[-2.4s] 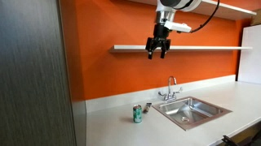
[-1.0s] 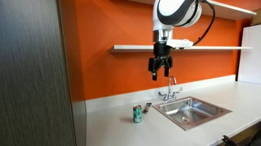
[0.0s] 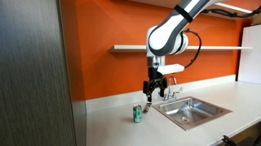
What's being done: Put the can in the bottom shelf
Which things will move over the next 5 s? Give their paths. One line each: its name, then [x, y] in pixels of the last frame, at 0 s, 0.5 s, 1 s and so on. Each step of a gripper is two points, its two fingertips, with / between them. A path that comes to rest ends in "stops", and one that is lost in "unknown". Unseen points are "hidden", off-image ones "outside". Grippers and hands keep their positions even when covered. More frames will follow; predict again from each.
gripper: [161, 97]/[151, 101] [158, 103]/[147, 108] [153, 107]/[142, 113] [151, 111]/[141, 116] [148, 112]/[137, 117] [145, 111]/[134, 116] [144, 109]/[134, 114] [144, 108]/[133, 112] [143, 107]/[132, 111] [143, 107]/[132, 111] [140, 109]/[133, 112]

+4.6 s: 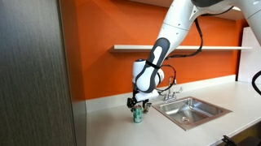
green soda can: [137, 114] [138, 114] [138, 114] [137, 112] [137, 108] [138, 102] [140, 92] [144, 80] [147, 68] [148, 55] [146, 46]
gripper: [143, 107]/[132, 111] [140, 109]/[133, 112] [140, 109]/[133, 112] [140, 108]/[133, 111] [140, 102]/[132, 105] [140, 98]/[132, 100] [142, 91]/[134, 94] [146, 79]/[137, 81] [151, 64]/[141, 66] [152, 50]/[142, 51] [151, 39]/[142, 40]

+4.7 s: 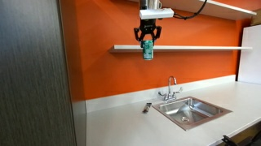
green soda can: [148, 50] [145, 44] [143, 38] [141, 32] [140, 31] [138, 33] [136, 35] [135, 36] [135, 37] stops
gripper: [152, 46]/[142, 47] [150, 36]/[141, 37] [147, 30]/[138, 32] [145, 29]/[136, 30] [143, 28]/[135, 29] [142, 30]/[134, 31] [140, 32]/[132, 33] [139, 34]/[132, 34] [139, 34]/[132, 35] stops

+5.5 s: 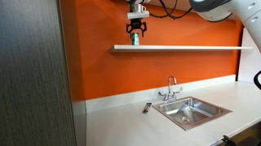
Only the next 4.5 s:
gripper: [142, 37]/[132, 38] [143, 38]/[132, 39] [141, 37]/[130, 38] [140, 35]/[129, 36] [142, 32]/[130, 34] [145, 31]/[132, 33] [153, 36]/[139, 38] [163, 46]/[148, 49] [172, 54]/[156, 57] [172, 54]/[156, 58]

